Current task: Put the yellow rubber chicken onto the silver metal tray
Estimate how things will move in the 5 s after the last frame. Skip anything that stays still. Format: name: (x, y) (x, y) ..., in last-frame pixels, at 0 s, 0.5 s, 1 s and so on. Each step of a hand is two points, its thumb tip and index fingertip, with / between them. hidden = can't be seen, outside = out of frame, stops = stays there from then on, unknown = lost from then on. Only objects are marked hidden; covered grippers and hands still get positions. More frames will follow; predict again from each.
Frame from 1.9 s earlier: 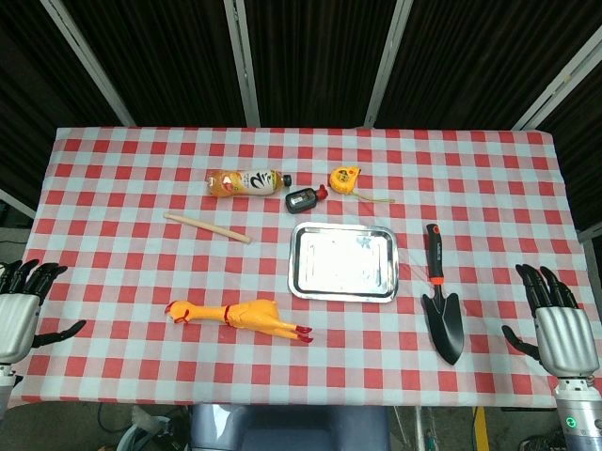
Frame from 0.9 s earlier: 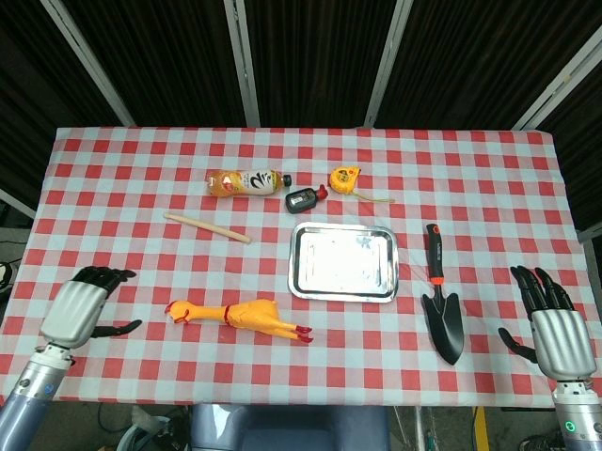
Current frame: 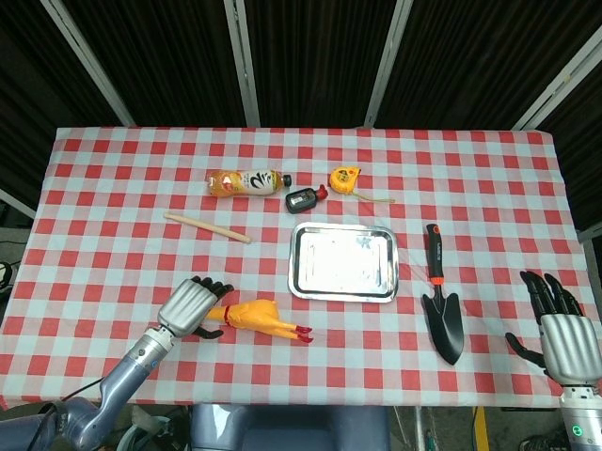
yellow rubber chicken: (243, 317) (243, 317) (243, 313) (250, 302) (273, 281) (315, 273) (343, 277) (351, 286) (350, 284) (351, 281) (352, 279)
left robot hand: (223, 332)/(233, 288) (229, 331)/(237, 293) (230, 321)/(234, 297) (239, 312)/(243, 287) (260, 289)/(267, 263) (301, 280)/(313, 254) (331, 288)/(348, 260) (342, 295)/(360, 271) stops
right robot hand: (506, 334)/(521, 272) (511, 335)/(526, 272) (512, 335)/(528, 273) (501, 334)/(518, 271) (474, 332)/(485, 263) (416, 330)/(407, 255) (386, 325)/(371, 253) (380, 315)/(366, 246) (380, 307)/(370, 241) (383, 299)/(377, 257) (384, 296)/(381, 260)

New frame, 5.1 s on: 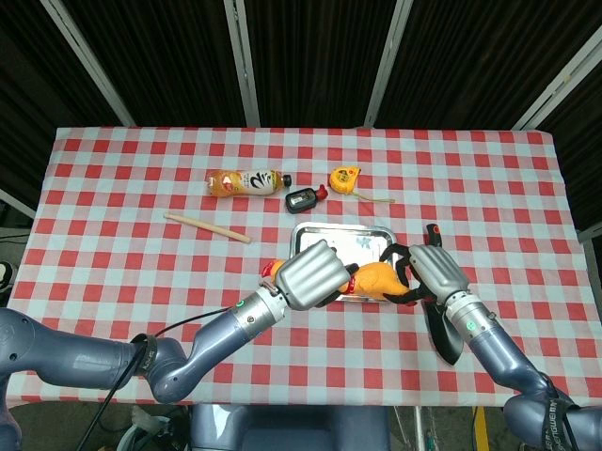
yellow rubber chicken: (352, 279) (350, 276) (350, 274) (355, 278) (356, 281) (356, 279) (354, 278) (349, 277) (337, 275) (329, 265) (342, 263)
left robot hand: (340, 291)/(357, 267) (339, 285)/(356, 261) (340, 285)/(357, 260) (345, 291)/(361, 266) (345, 291)/(361, 266) (346, 289)/(361, 264) (345, 288)/(360, 262) (337, 286)/(353, 261) (323, 285)/(335, 260) (313, 274)/(319, 248) (329, 277)/(333, 244)
right robot hand: (384, 295)/(381, 259) (391, 297)/(379, 247) (394, 311)/(380, 248) (390, 303)/(378, 249) (390, 297)/(380, 260) (391, 293)/(383, 259) (392, 294)/(385, 259) (399, 311)/(388, 246) (427, 306)/(422, 232) (459, 298)/(465, 221) (459, 296)/(469, 220)

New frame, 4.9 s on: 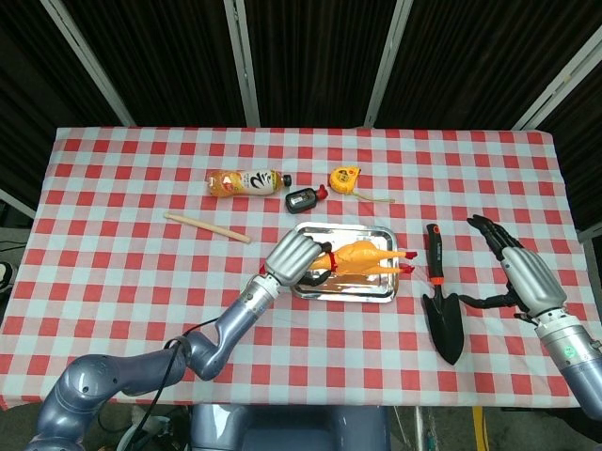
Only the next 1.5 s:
yellow rubber chicken: (341, 260) (342, 272) stops
left robot hand: (329, 272)/(330, 246) (319, 290)/(332, 232) (262, 279)/(265, 215) (158, 283)/(142, 218)
right robot hand: (458, 296)/(468, 220) (465, 295)/(477, 218) (485, 291)/(503, 216) (508, 293)/(533, 223)

